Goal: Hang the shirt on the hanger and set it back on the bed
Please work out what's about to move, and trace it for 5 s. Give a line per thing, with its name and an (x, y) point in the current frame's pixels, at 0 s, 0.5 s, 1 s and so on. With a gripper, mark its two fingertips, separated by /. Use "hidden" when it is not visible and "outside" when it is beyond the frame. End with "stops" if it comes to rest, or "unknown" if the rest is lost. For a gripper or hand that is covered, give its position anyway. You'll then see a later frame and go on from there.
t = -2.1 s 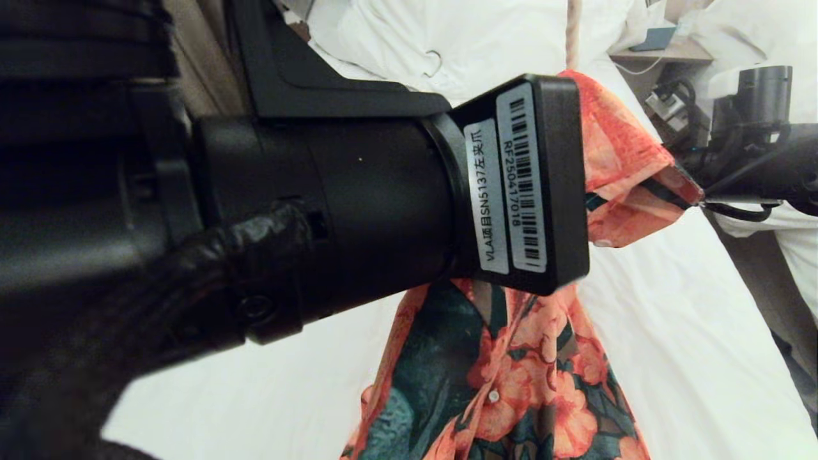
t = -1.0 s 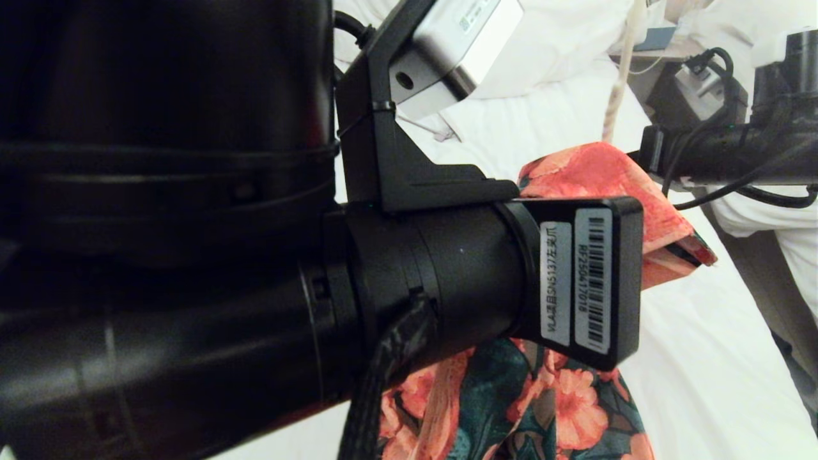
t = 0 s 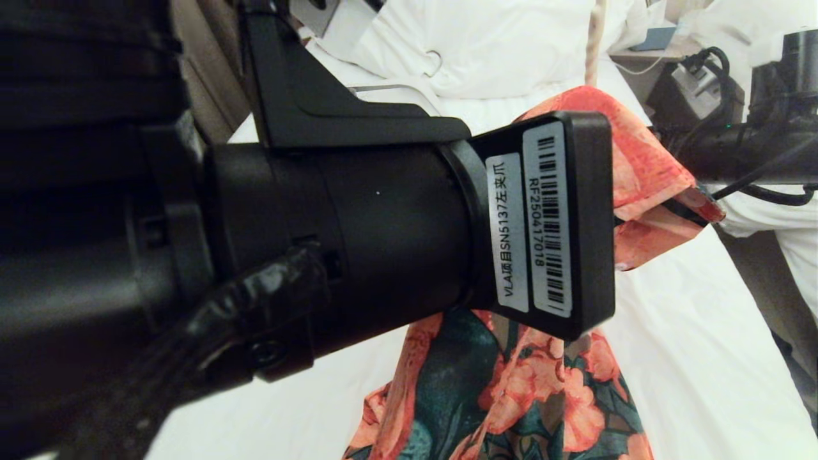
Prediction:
orange floral shirt: (529, 304) (527, 314) (530, 322) (558, 301) (584, 281) (600, 263) (611, 267) (615, 265) (618, 264) (616, 263) (611, 266)
cream wire hanger: (583, 146) (588, 170) (592, 187) (614, 165) (636, 146) (653, 143) (662, 153) (670, 152) (676, 153) (671, 152) (663, 149)
robot's left gripper: (579, 194)/(588, 194) (585, 214)/(594, 214) (589, 231)/(598, 232) (616, 190)/(625, 190) (645, 195)/(654, 196) (664, 185)/(674, 186) (663, 190)/(673, 192) (664, 193)/(674, 194) (665, 197)/(674, 199) (666, 204)/(675, 205) (659, 195)/(668, 197)
robot's right gripper: (588, 161)/(588, 161) (594, 159)/(595, 159) (597, 141)/(598, 141) (586, 118)/(587, 118) (593, 78)/(593, 79) (605, 56)/(605, 57) (603, 85)/(604, 86) (610, 92)/(610, 94) (654, 55)/(654, 56) (674, 42)/(674, 44) (708, 21)/(693, 68)

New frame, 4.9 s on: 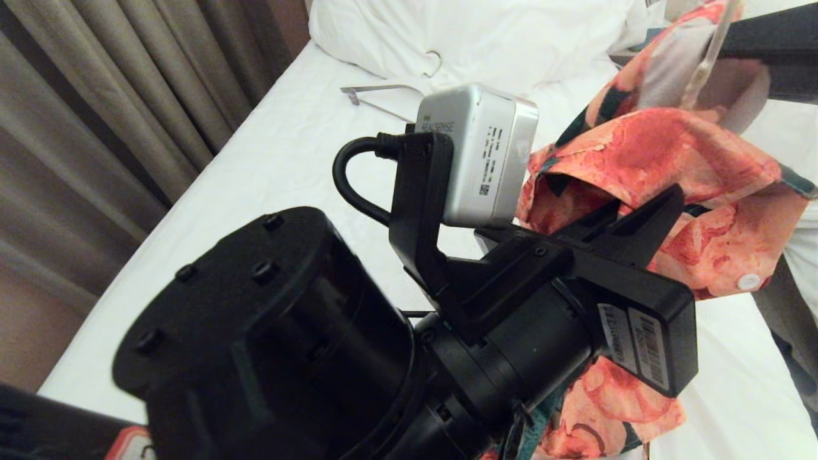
orange floral shirt: (613, 262) (603, 277) (601, 279) stops
cream wire hanger: (663, 151) (660, 138) (660, 131) (661, 129) (662, 128) (657, 128) (659, 130) (660, 131) (659, 133) (659, 122) (667, 123)
robot's left gripper: (660, 196)/(668, 198) (655, 184)/(663, 186) (654, 184)/(663, 185) (657, 177)/(666, 178) (659, 183)/(667, 185) (661, 187)/(669, 188) (660, 194)/(668, 195) (660, 189)/(668, 190) (659, 194)/(667, 195) (658, 179)/(667, 180) (655, 180)/(663, 181)
robot's right gripper: (703, 27)/(691, 66) (730, 5)/(699, 86) outside/(724, 34) (677, 2)/(677, 5) (683, 6)/(687, 47) (710, 3)/(722, 41) (720, 32)/(739, 39) (707, 69)/(722, 42) (623, 49)/(657, 16) (601, 33)/(604, 30) (606, 26)/(611, 23)

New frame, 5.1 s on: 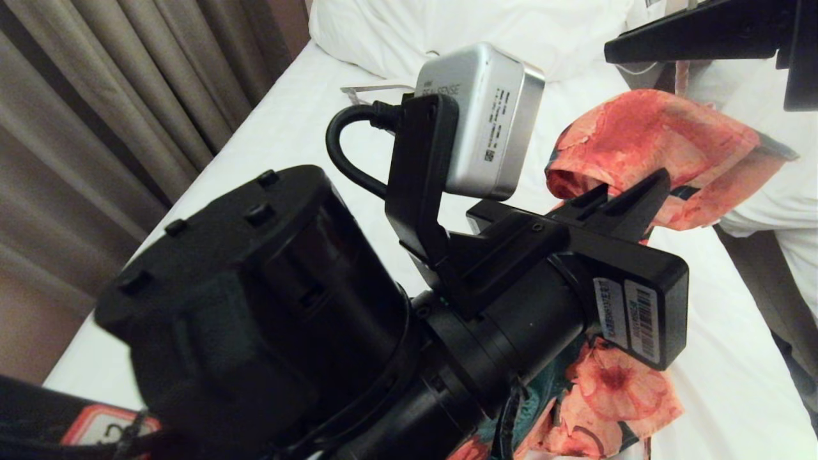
orange floral shirt: (596, 279) (588, 285) (573, 292) (551, 283) (534, 272) (523, 266) (521, 264) (518, 256) (513, 243) (518, 236) (520, 233)
cream wire hanger: (670, 125) (680, 139) (670, 137) (656, 128) (641, 124) (629, 123) (625, 122) (617, 115) (606, 98) stops
robot's left gripper: (653, 189)/(660, 191) (631, 224)/(639, 227) (586, 200)/(647, 224) (540, 178)/(663, 225) (467, 101)/(564, 113) (449, 45)/(451, 45) (434, 37)/(436, 37) (410, 7)/(412, 7) (406, 5)/(408, 4) (403, 2)/(405, 1) outside
robot's right gripper: (610, 24)/(615, 22) outside outside outside outside outside outside outside outside outside outside

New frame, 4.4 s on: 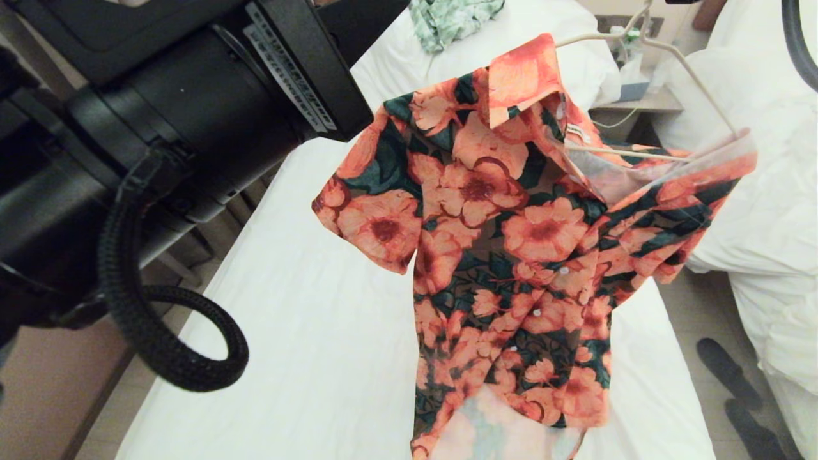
orange floral shirt: (518, 236) (519, 234) (521, 231) (524, 228) (540, 229) (552, 231) (553, 233) (554, 234) (553, 233) (552, 233) (548, 226)
cream wire hanger: (608, 92) (609, 93) (611, 93) (614, 92) (636, 96) (651, 102) (649, 107) (647, 107) (645, 108) (643, 109) (649, 103)
robot's left gripper: (405, 2)/(407, 2) outside outside outside (444, 102)/(446, 102) (419, 164)/(442, 171) (382, 161)/(426, 174) (402, 171)/(454, 189) (419, 183)/(455, 195) (434, 175)/(435, 175) (411, 166)/(412, 166)

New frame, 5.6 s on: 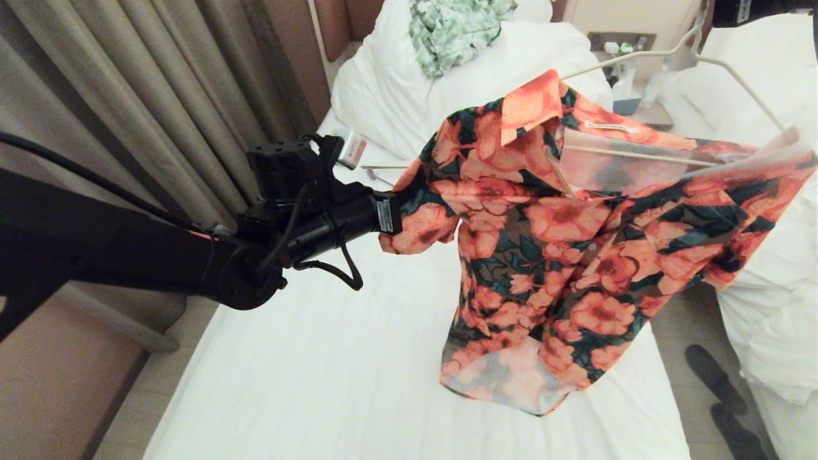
orange floral shirt: (569, 239) (571, 238) (574, 239) (575, 238) (570, 233) (562, 204) (552, 166) (557, 158) (560, 157) stops
cream wire hanger: (663, 102) (664, 98) (665, 98) (664, 99) (652, 92) (641, 66) (631, 34) (634, 28) stops
robot's left gripper: (409, 193)/(409, 194) (414, 193)/(415, 193) (405, 186)/(422, 189) (342, 154)/(378, 157) (285, 133)/(310, 131) (287, 129)/(288, 129) (286, 128)/(286, 128) (276, 119)/(277, 119) (277, 119)/(277, 119) (279, 119)/(280, 119) (282, 109)/(283, 109)

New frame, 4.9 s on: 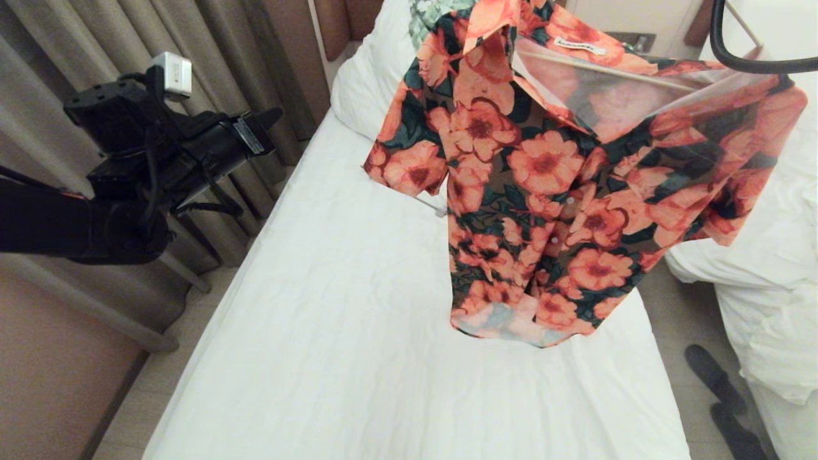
orange floral shirt: (562, 157) (566, 186) (567, 199) (551, 210) (532, 219) (528, 216) (527, 211) (522, 208) (526, 213) (532, 220) (545, 224)
cream wire hanger: (640, 27) (625, 61) (604, 83) (572, 101) (548, 118) (543, 118) (541, 116) (537, 114) (533, 118) (529, 124) (530, 129)
robot's left gripper: (282, 112)/(282, 112) (336, 101)/(337, 101) (457, 155)/(458, 155) (464, 177)/(508, 177) (438, 168)/(498, 165) (429, 156)/(467, 152) (433, 145)/(435, 144) (378, 132)/(380, 131) (375, 151)/(377, 151) (354, 160)/(385, 157) (357, 163)/(401, 157)
robot's right gripper: outside outside outside outside (514, 2)/(518, 1) (499, 10)/(503, 9) (511, 3)/(514, 1) (554, 3)/(558, 2) (550, 18)/(554, 16) (539, 27)/(542, 26) (542, 35)/(546, 34)

